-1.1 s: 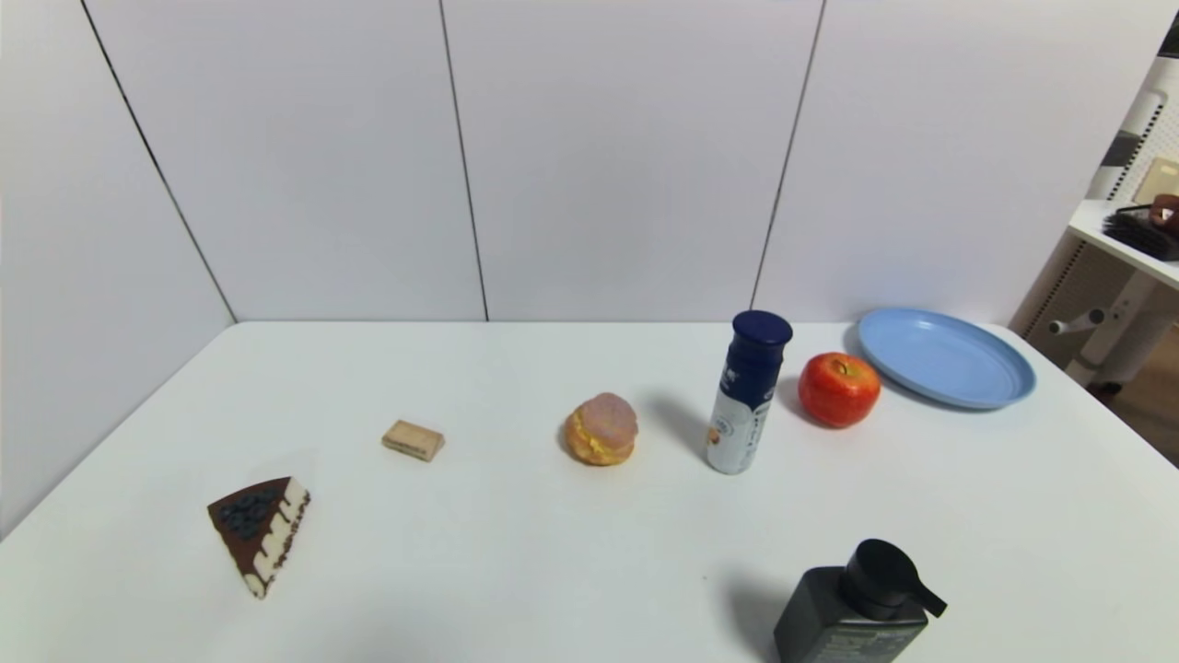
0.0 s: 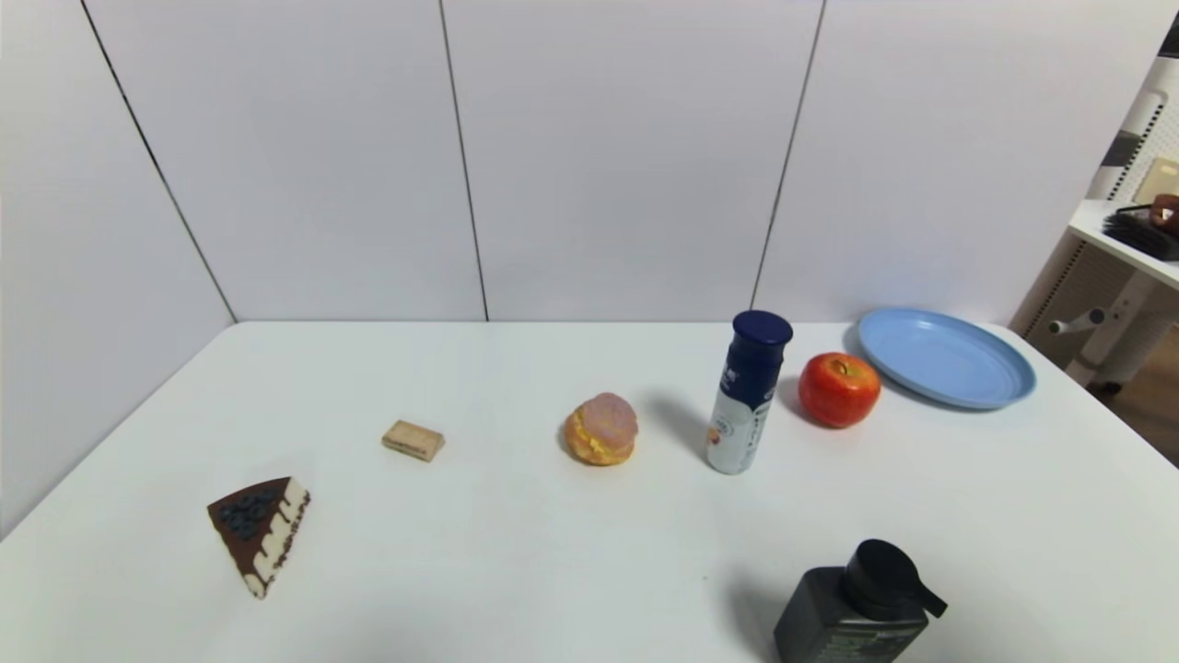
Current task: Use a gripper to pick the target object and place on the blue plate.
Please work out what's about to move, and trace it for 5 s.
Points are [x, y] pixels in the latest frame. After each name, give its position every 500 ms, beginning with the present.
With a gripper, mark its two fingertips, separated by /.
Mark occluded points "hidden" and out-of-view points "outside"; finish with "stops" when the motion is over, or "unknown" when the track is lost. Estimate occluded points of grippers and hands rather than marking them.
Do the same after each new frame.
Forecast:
blue and white bottle: [748, 392] [748, 392] [748, 392] [748, 392] [748, 392] [748, 392] [748, 392] [748, 392] [748, 391] [753, 385] [783, 343]
robot's right gripper: outside outside [842, 118]/[896, 110] [751, 275]/[789, 240] [734, 330]/[773, 285] [724, 362]/[763, 313] [706, 393]/[743, 345] [689, 394]/[726, 346] [685, 389]/[719, 347] [696, 376]/[713, 355] [716, 341]/[734, 322]

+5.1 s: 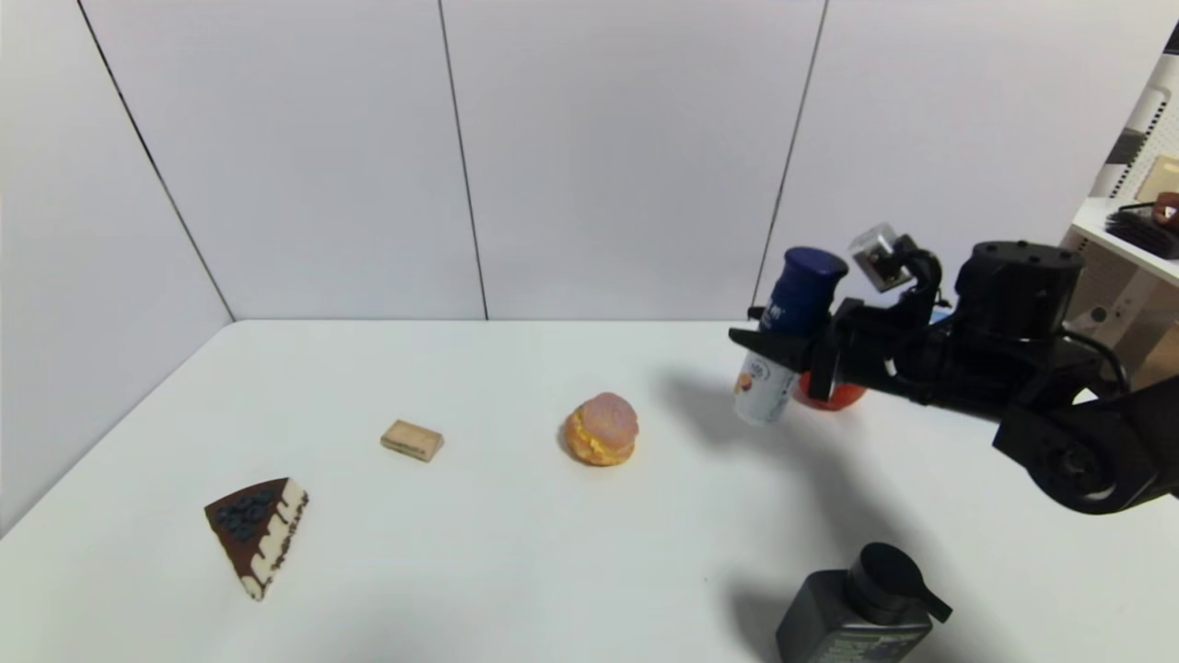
blue and white bottle: [788, 335] [891, 250] [952, 227] [954, 262] [951, 274] [951, 290] stops
robot's right gripper: [726, 324]/[744, 306] [855, 200]/[879, 190] [896, 213]/[921, 203] [906, 250]/[930, 241] [901, 260]/[925, 250] [893, 259]/[935, 242] [943, 177]/[1001, 159] [1037, 90]/[1115, 66] [1068, 215]/outside [1156, 570]/outside outside

